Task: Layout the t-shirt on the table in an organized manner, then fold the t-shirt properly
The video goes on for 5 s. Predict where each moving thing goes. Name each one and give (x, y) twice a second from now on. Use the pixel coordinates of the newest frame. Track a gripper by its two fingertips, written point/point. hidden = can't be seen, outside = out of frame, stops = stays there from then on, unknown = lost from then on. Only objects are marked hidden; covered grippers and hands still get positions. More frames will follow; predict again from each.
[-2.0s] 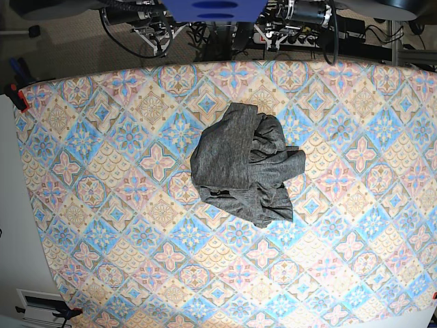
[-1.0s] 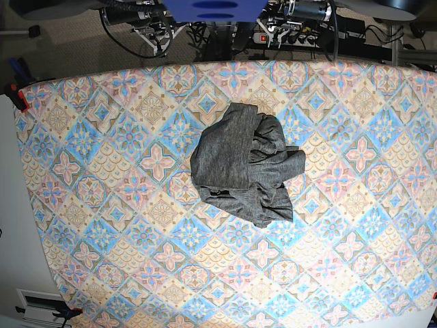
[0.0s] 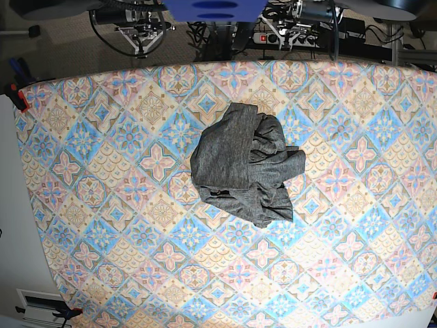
robot's left gripper: (280, 25)/(280, 25) (287, 16)/(287, 16) (297, 26)/(297, 26) (302, 45)/(302, 45) (307, 58)/(307, 58) (316, 98)/(316, 98) (334, 112)/(334, 112) (332, 131)/(332, 131) stops
robot's right gripper: (149, 30)/(149, 30) (140, 20)/(140, 20) (132, 14)/(132, 14) (106, 26)/(106, 26) (92, 58)/(91, 58) (108, 94)/(108, 94) (160, 107)/(153, 108) (197, 138)/(183, 144) (235, 165)/(218, 175) (245, 152)/(230, 161) (235, 154)/(231, 156)

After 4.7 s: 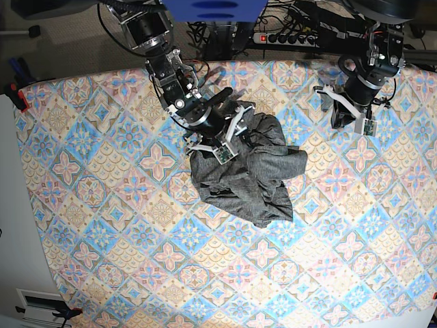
grey t-shirt: (246, 166) (245, 166) (245, 164) (244, 164) (242, 164) (228, 166) (212, 169) (167, 182) (166, 178) (159, 175) (155, 175)
robot's left gripper: (334, 132)/(334, 132) (334, 132)/(334, 132) (334, 132)/(334, 132) (334, 131)/(334, 131) (333, 131)/(333, 131) (333, 130)/(333, 130) (328, 129)/(328, 129) (328, 128)/(328, 128) (308, 140)/(308, 140) (290, 138)/(290, 138) (234, 183)/(222, 172)
robot's right gripper: (244, 143)/(230, 152) (232, 148)/(229, 150) (235, 141)/(222, 149) (223, 133)/(220, 135) (210, 140)/(208, 141) (189, 145)/(188, 145) (131, 151)/(130, 152) (77, 191)/(76, 191) (72, 166)/(71, 165) (75, 157)/(66, 149) (61, 177)/(51, 170)

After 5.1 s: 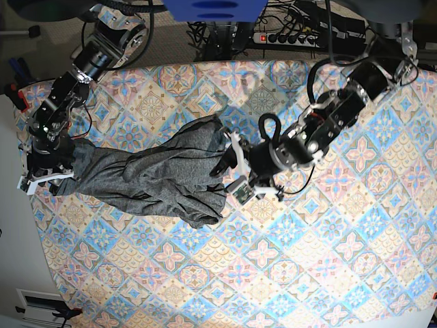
grey t-shirt: (154, 175) (154, 174) (154, 174) (154, 174) (154, 174) (154, 174) (153, 174) (159, 172) (176, 171) (197, 166) (218, 157)
robot's left gripper: (228, 188)/(216, 176) (212, 182)/(202, 169) (204, 162)/(203, 162) (223, 181)/(223, 181) (248, 166)/(248, 166) (208, 187)/(197, 172) (200, 168)/(199, 167) (248, 165)/(248, 165) (331, 159)/(330, 159) (407, 126)/(407, 126) (417, 126)/(416, 126)
robot's right gripper: (60, 183)/(50, 176) (70, 175)/(60, 168) (71, 173)/(61, 166) (71, 172)/(61, 165) (71, 173)/(61, 166) (76, 176)/(65, 170) stops

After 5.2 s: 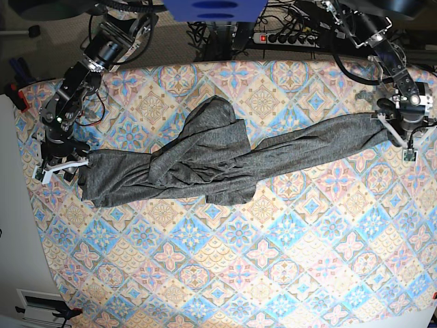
grey t-shirt: (218, 157) (220, 157) (220, 157) (220, 157) (220, 158) (220, 158) (207, 176) (201, 190) stops
robot's left gripper: (409, 143)/(401, 142) (345, 178)/(337, 173) (286, 192)/(276, 180) (281, 179)/(272, 167) (271, 176)/(265, 167) (256, 185)/(256, 185) (237, 267)/(236, 266) (244, 259)/(235, 255) (266, 223)/(252, 214) (310, 150)/(297, 142) (310, 150)/(297, 142)
robot's right gripper: (76, 172)/(66, 166) (76, 172)/(66, 166) (94, 167)/(83, 162) (93, 170)/(81, 166) (93, 171)/(82, 166) (93, 171)/(82, 166) (93, 171)/(81, 167) (93, 170)/(81, 165) (127, 179)/(114, 179) (177, 162)/(164, 166) (185, 140)/(173, 144)

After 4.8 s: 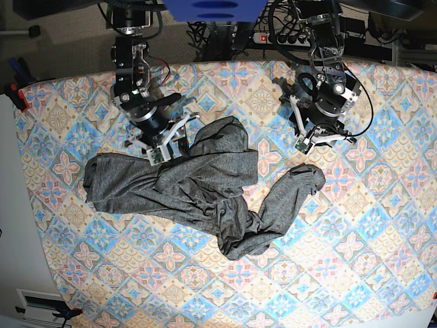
grey t-shirt: (203, 189) (203, 189) (203, 189) (203, 189) (203, 189) (203, 189) (203, 189) (203, 189) (201, 189) (196, 185) (186, 180)
robot's left gripper: (310, 150)/(297, 142) (309, 149)/(295, 142) (307, 149)/(293, 141) (306, 150)/(293, 142) (303, 150)/(290, 142) (302, 150)/(289, 142) stops
robot's right gripper: (185, 149)/(172, 153) (191, 146)/(180, 148) (185, 187)/(175, 186) (182, 176)/(172, 175) (174, 170)/(165, 168) (190, 158)/(181, 157) (191, 156)/(182, 154) (211, 164)/(204, 164) (191, 174)/(190, 174) (130, 144)/(129, 144) (64, 121)/(64, 121)

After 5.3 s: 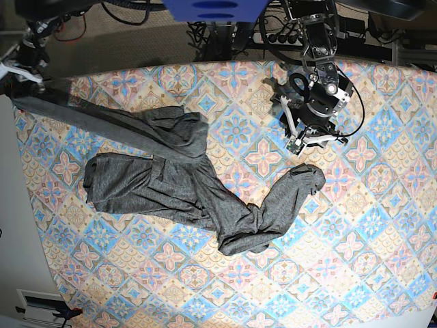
grey t-shirt: (179, 176) (179, 175) (180, 175) (179, 175) (179, 174) (179, 174) (179, 174) (179, 174) (180, 175) (176, 181) (166, 192)
robot's left gripper: (299, 151)/(286, 143) (298, 149)/(285, 141) (298, 148)/(285, 140) (298, 148)/(285, 140) (273, 151)/(261, 141) (270, 145)/(259, 135) (270, 143)/(259, 133) stops
robot's right gripper: (26, 99)/(25, 98) (68, 125)/(68, 125) (17, 122)/(17, 122) (52, 129)/(45, 119) (93, 150)/(78, 147) (95, 176)/(82, 173) (95, 176)/(85, 173) (106, 170)/(95, 167) (133, 171)/(121, 171) (135, 172)/(132, 172) (62, 253)/(59, 253)

